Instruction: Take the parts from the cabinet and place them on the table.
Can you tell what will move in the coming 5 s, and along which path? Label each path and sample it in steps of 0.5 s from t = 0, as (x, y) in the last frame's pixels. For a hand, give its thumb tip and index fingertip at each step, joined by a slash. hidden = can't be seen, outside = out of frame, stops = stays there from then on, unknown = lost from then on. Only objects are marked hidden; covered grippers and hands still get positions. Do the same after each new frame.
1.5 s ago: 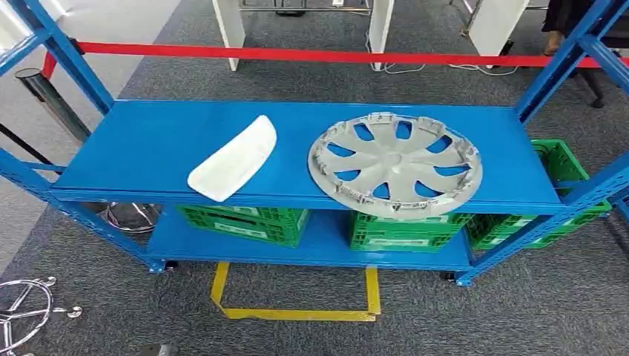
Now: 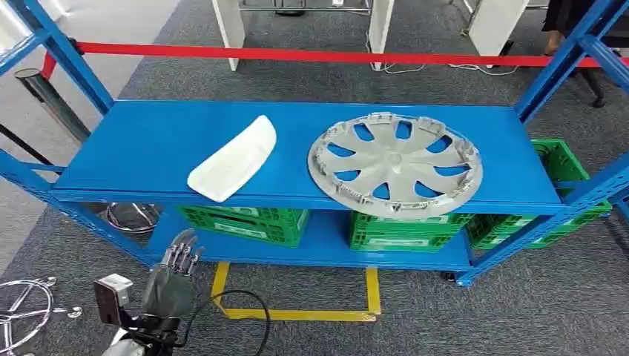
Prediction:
white curved plastic part: (234, 159) (234, 159) (234, 159) (234, 159) (234, 159) (234, 159) (234, 159) (234, 159) (231, 161) (228, 163) (223, 166)
left robot hand: (200, 251)/(192, 231) (208, 255)/(180, 210) (203, 265)/(166, 206) (190, 255)/(165, 201) (181, 243)/(169, 191) (172, 231)/(173, 182) (183, 224)/(185, 175) (200, 225)/(207, 177) (220, 228)/(231, 184) (235, 227)/(249, 192) (234, 209)/(241, 198)

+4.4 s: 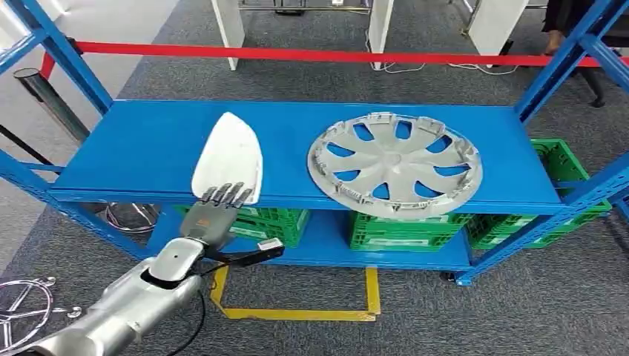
white curved plastic part: (228, 162) (227, 164) (201, 161) (148, 115) (101, 88) (97, 90) (93, 92) (89, 95) (66, 101) stops
left robot hand: (236, 231)/(251, 190) (234, 210)/(241, 200) (230, 198)/(235, 187) (198, 167)/(198, 155) (169, 153)/(168, 144) (164, 153)/(162, 144) (159, 153)/(156, 144) (152, 155)/(148, 145) (129, 158)/(124, 147) stops

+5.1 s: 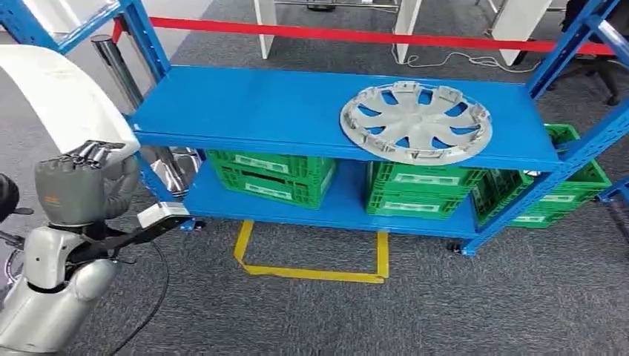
white curved plastic part: (68, 101) (52, 106) (65, 97) (85, 95) (89, 91) (105, 82) (76, 99) (79, 97) (94, 88) (107, 87) (119, 89)
left robot hand: (130, 155)/(126, 146) (112, 157)/(106, 148) (124, 148)/(117, 137) (139, 148)/(134, 137) (143, 140)/(136, 129) (155, 131)/(150, 120) (129, 148)/(123, 136) (134, 148)/(127, 137) (143, 137)/(136, 126) (153, 136)/(147, 124) (162, 138)/(158, 124)

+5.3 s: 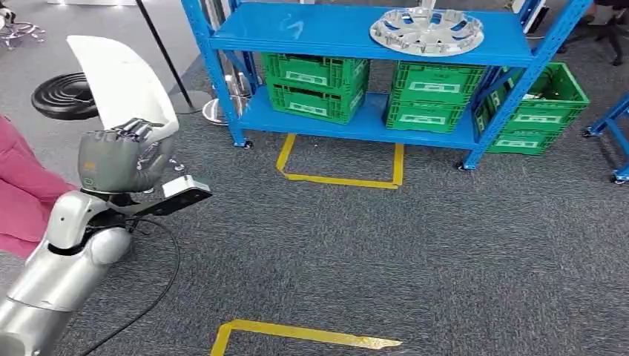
white curved plastic part: (126, 89) (122, 89) (121, 89) (120, 91) (119, 91) (118, 90) (113, 90) (112, 89) (111, 88) (116, 78) (121, 74)

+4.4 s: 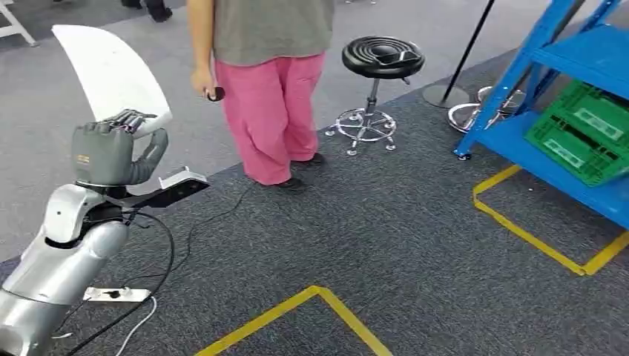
white curved plastic part: (115, 80) (119, 74) (129, 74) (126, 80) (125, 85) (125, 82) (125, 87) (122, 101) (146, 100) (166, 98) (163, 98)
left robot hand: (160, 130)/(156, 116) (165, 127)/(162, 113) (173, 124)/(169, 110) (169, 128)/(166, 115) (167, 132)/(164, 118) (165, 131)/(163, 117) (165, 138)/(164, 124) (160, 149)/(159, 137) (180, 148)/(179, 135) (196, 147)/(196, 134) (194, 148)/(194, 136)

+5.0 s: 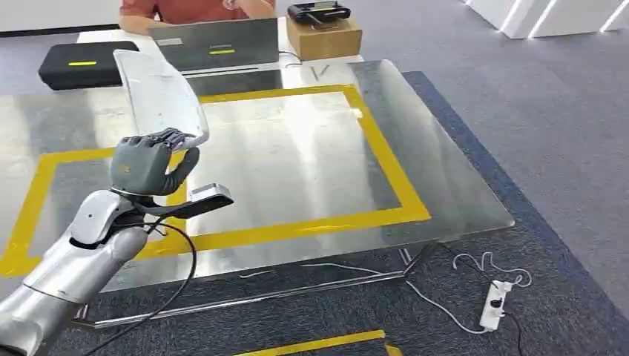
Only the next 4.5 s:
white curved plastic part: (163, 98) (173, 98) (169, 100) (191, 110) (200, 121) (195, 127) (214, 157) (212, 152) (210, 146) (208, 141)
left robot hand: (194, 148)/(194, 136) (203, 149)/(204, 137) (200, 149)/(200, 137) (217, 156)/(220, 144) (224, 164)/(229, 151) (218, 167)/(224, 154) (221, 178)/(230, 138) (229, 177)/(231, 132) (238, 175)/(233, 127) (246, 174)/(234, 121)

